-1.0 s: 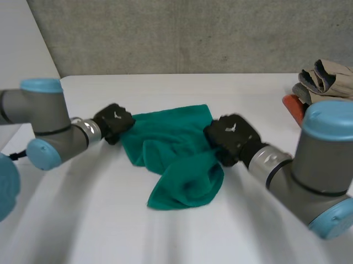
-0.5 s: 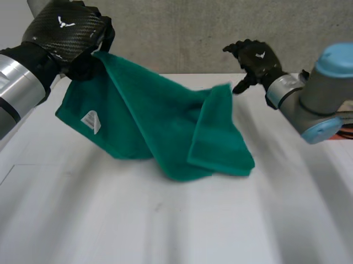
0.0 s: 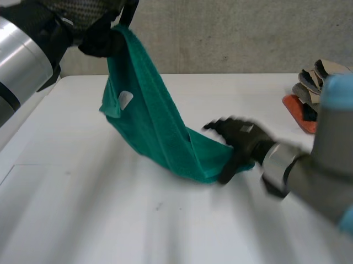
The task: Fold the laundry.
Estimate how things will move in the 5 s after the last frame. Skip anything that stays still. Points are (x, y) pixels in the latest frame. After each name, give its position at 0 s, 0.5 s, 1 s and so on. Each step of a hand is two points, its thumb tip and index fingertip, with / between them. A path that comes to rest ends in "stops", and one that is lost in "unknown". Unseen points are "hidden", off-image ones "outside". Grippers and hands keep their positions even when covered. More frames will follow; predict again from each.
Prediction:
green towel: (159, 122) (150, 141) (178, 167) (175, 166) (182, 57) (189, 80) (192, 124) (190, 124) (188, 122) (189, 117) (197, 127)
left robot hand: (115, 44)/(121, 29) (93, 62)/(99, 50) (119, 152)/(127, 142) (117, 145)/(124, 136) outside (115, 140)/(120, 130) (112, 139)/(116, 129) (108, 144)/(112, 132) (106, 150)/(110, 139) (94, 128)/(99, 117) (91, 121)/(99, 99)
right robot hand: (221, 182)/(203, 128) (220, 137)/(212, 121) (226, 127)/(211, 117) (245, 181)/(232, 135) outside (270, 146)/(265, 135) (263, 152)/(255, 131) (261, 153)/(252, 127) (277, 139)/(271, 122) (294, 114)/(289, 99) (295, 104)/(287, 91)

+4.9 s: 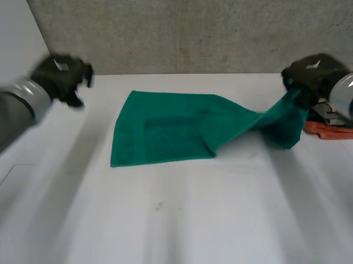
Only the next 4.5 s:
green towel: (196, 126) (200, 129) (201, 131) (201, 132) (201, 132) (203, 131) (202, 118) (193, 140) (181, 25) (191, 135)
left robot hand: (82, 106)/(89, 86) (118, 166)/(132, 140) (123, 163)/(137, 142) (124, 150)/(136, 134) (123, 156)/(136, 137) (121, 151)/(133, 132) (67, 97)/(74, 84) (84, 112)/(93, 102) (57, 16)/(63, 9) (68, 164)/(78, 151)
right robot hand: (297, 101)/(288, 88) (289, 117)/(283, 103) (284, 128)/(278, 115) (281, 133)/(275, 118) (281, 134)/(275, 119) (283, 133)/(277, 119) (325, 123)/(310, 110) (295, 106)/(287, 96) (303, 21)/(300, 7) (313, 157)/(300, 145)

